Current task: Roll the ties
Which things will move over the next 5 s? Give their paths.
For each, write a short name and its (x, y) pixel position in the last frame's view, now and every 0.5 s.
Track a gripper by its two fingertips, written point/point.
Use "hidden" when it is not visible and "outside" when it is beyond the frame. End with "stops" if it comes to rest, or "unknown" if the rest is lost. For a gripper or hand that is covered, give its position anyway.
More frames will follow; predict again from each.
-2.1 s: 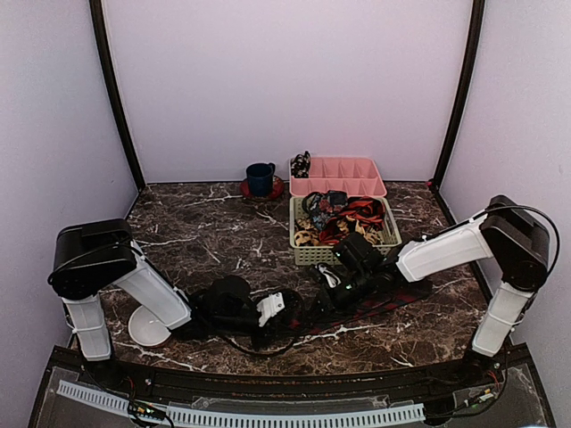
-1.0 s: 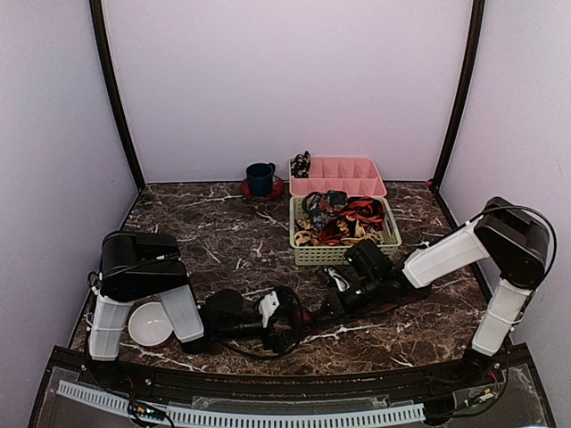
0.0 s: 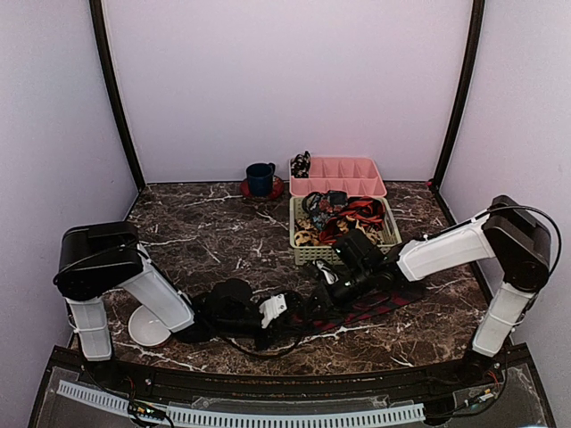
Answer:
red and navy striped tie: (356, 309) (355, 309) (356, 310) (355, 312) (353, 314) (355, 314) (353, 316) (355, 316) (356, 316) (348, 320) (345, 321)
left gripper: (304, 315)/(302, 330) (285, 300)/(292, 332) (297, 304)/(302, 342) (304, 310)/(305, 338) (307, 315)/(305, 331) (309, 317)/(307, 332) (309, 315)/(306, 334) (313, 312)/(312, 342) (316, 314)/(315, 338) (308, 320)/(306, 337) (306, 322)/(304, 338)
right gripper: (302, 309)/(314, 319) (314, 316)/(317, 320) (320, 317)/(322, 320) (315, 315)/(322, 322) (309, 314)/(320, 324) (305, 309)/(321, 320) (309, 318)/(314, 323) (317, 321)/(320, 324) (319, 320)/(323, 325) (308, 316)/(321, 324) (305, 318)/(317, 326)

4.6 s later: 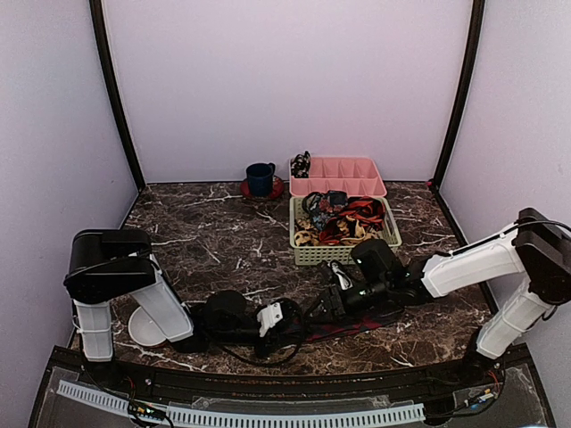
left gripper: (305, 322)/(303, 338) (306, 322)/(304, 339) (306, 316)/(304, 344) (314, 315)/(313, 340) (317, 320)/(316, 337) (317, 321)/(316, 338) (317, 318)/(314, 342) (314, 311)/(315, 347) (320, 313)/(320, 338) (320, 320)/(319, 338) (319, 320)/(319, 338)
right gripper: (304, 315)/(321, 324) (305, 319)/(315, 326) (314, 324)/(318, 329) (321, 326)/(323, 330) (316, 314)/(327, 323) (315, 313)/(326, 322) (319, 321)/(324, 326) (326, 327)/(328, 330) (327, 326)/(330, 331) (335, 328)/(343, 335) (342, 336)/(351, 341)

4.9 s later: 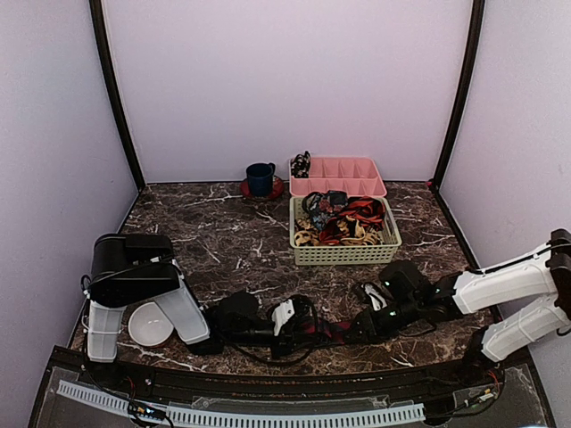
right gripper: (343, 336)/(352, 342) (342, 335)/(350, 341) (341, 334)/(349, 339) (342, 328)/(349, 334) (341, 328)/(348, 333) (340, 328)/(347, 333) (330, 321)/(343, 328) (321, 319)/(336, 327) (317, 322)/(330, 329) stops

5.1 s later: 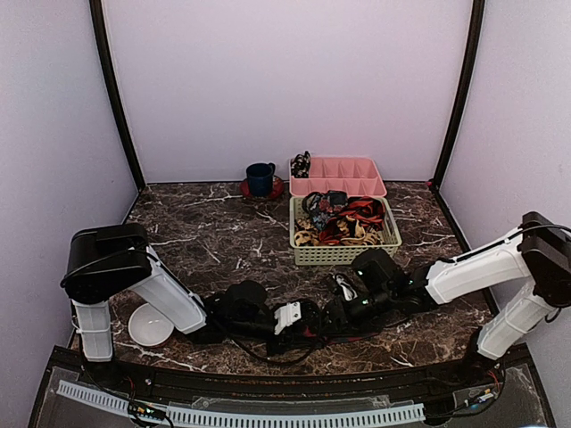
left gripper: (321, 321)/(319, 339) (321, 320)/(319, 340) (317, 309)/(319, 342) (314, 314)/(320, 352) (330, 317)/(330, 340) (334, 318)/(333, 337) (335, 318)/(333, 337) (334, 314)/(331, 342) (331, 308)/(330, 344) (334, 301)/(336, 338) (341, 309)/(341, 334)
right gripper: (317, 322)/(330, 332) (317, 325)/(322, 331) (329, 329)/(332, 333) (337, 328)/(340, 332) (339, 328)/(342, 332) (336, 317)/(349, 326) (334, 315)/(346, 324) (333, 317)/(340, 324) (335, 319)/(339, 323) (339, 319)/(342, 323) (348, 316)/(358, 323)

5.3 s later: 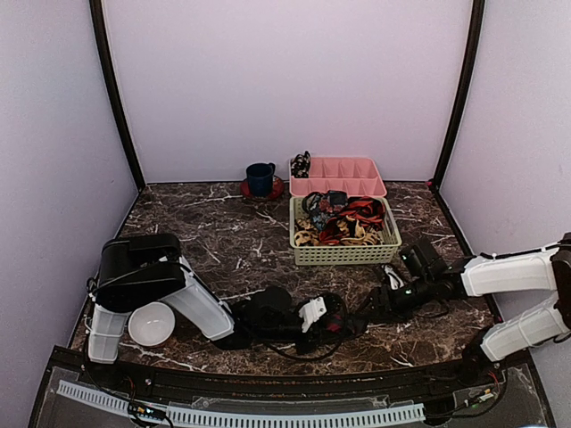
red and navy striped tie: (342, 325) (339, 325) (336, 324) (333, 324) (332, 322) (339, 276) (355, 178) (370, 166) (377, 169) (373, 180) (372, 184)
left gripper: (344, 317)/(343, 334) (344, 317)/(343, 335) (344, 317)/(342, 336) (341, 315)/(338, 340) (334, 311)/(332, 346) (321, 309)/(325, 348) (298, 307)/(310, 348) (293, 305)/(307, 348) (289, 306)/(304, 348) stops
right gripper: (354, 314)/(370, 323) (347, 315)/(361, 327) (342, 317)/(352, 327) (338, 317)/(344, 324) (339, 315)/(341, 319) (346, 269)/(348, 273) (360, 174)/(362, 178) (371, 163)/(374, 167) (377, 166)/(380, 170) (374, 176)/(377, 179) (373, 180)/(377, 183)

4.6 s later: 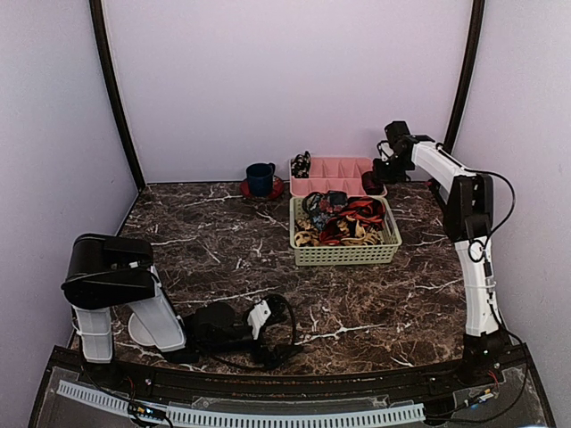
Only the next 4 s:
left gripper: (286, 308)/(302, 349) (285, 308)/(302, 349) (284, 309)/(301, 349) (284, 309)/(301, 349) (284, 309)/(301, 350) (283, 309)/(301, 349) (287, 300)/(304, 342) (282, 251)/(296, 282) (277, 210)/(287, 233)
right gripper: (373, 178)/(377, 181) (373, 181)/(377, 183) (372, 182)/(377, 185) (372, 181)/(378, 183) (371, 177)/(380, 181) (368, 181)/(376, 185) (367, 184)/(373, 187) (373, 163)/(384, 170) (379, 144)/(394, 156)

